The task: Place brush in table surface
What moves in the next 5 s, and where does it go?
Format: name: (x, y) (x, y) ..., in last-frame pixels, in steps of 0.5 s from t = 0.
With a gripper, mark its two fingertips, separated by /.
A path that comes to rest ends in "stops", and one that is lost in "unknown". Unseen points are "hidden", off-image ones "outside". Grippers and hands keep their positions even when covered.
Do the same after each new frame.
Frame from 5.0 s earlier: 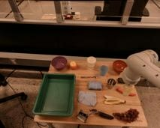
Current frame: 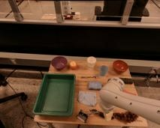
robot's right gripper: (108, 119)/(97, 100) (106, 121)/(96, 102) (105, 122)/(95, 103) (105, 123)/(96, 104) (104, 123)/(96, 105) (104, 124)/(96, 105) (104, 124)/(96, 106) (104, 125)/(96, 107) (103, 125)/(97, 108) stops

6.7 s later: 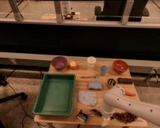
black-handled metal brush: (95, 116) (95, 116) (95, 116) (95, 116) (95, 116) (95, 116) (95, 116) (96, 117) (97, 122) (96, 123) (96, 124)
robot's right gripper: (103, 124)/(97, 109) (103, 125)/(97, 109) (103, 125)/(97, 109) (103, 125)/(97, 109) (104, 126)/(97, 108) (104, 126)/(97, 108) (104, 126)/(97, 108) (103, 124)/(97, 110) (100, 119)/(99, 116) (99, 118)/(99, 116) (98, 118)/(98, 117)

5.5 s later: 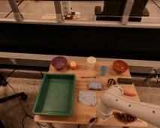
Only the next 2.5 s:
black-handled metal brush: (95, 124) (94, 122) (93, 118) (93, 114) (92, 112) (92, 110)
robot's right gripper: (98, 118)/(97, 117) (97, 118)/(97, 116) (97, 113)/(97, 112) (96, 109)/(96, 108) (95, 107)/(95, 106) (95, 105)/(95, 104)

